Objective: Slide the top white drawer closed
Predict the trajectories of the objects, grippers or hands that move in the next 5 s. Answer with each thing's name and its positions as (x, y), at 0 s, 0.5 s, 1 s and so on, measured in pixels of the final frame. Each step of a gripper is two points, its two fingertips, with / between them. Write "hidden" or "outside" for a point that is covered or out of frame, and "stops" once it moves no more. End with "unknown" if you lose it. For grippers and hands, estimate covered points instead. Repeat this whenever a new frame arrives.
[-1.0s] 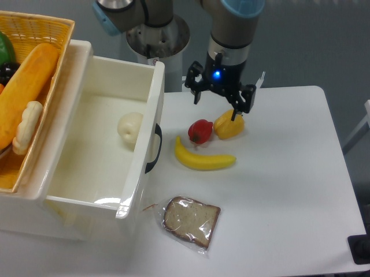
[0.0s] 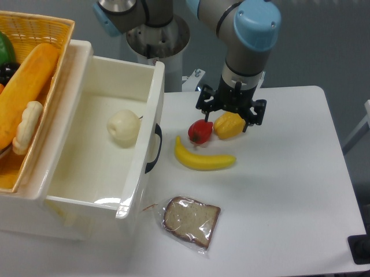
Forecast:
white drawer with black handle: (106, 137) (106, 137) (106, 137) (106, 137) (106, 137) (106, 137) (101, 136) (88, 133) (73, 131) (61, 129) (52, 128)
pale cream pear: (124, 127) (124, 127) (125, 126) (126, 127) (127, 127) (127, 128) (122, 127) (111, 124) (99, 122) (92, 120) hidden
gripper: (243, 128)/(208, 119) (233, 134)/(200, 126) (219, 146)/(187, 137) (209, 155)/(178, 146) (205, 158)/(175, 149) (201, 161)/(171, 151) (195, 162)/(165, 152) (185, 163)/(155, 151) (171, 164)/(141, 151) (160, 162)/(129, 149) (148, 161)/(117, 147)

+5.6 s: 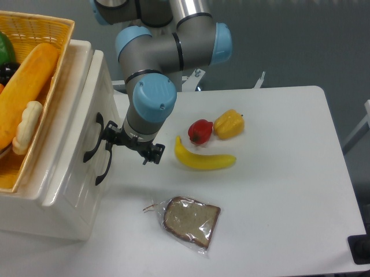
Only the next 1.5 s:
gripper: (144, 160)/(113, 146) (143, 161)/(112, 147) (170, 165)/(137, 152) (210, 161)/(180, 144)

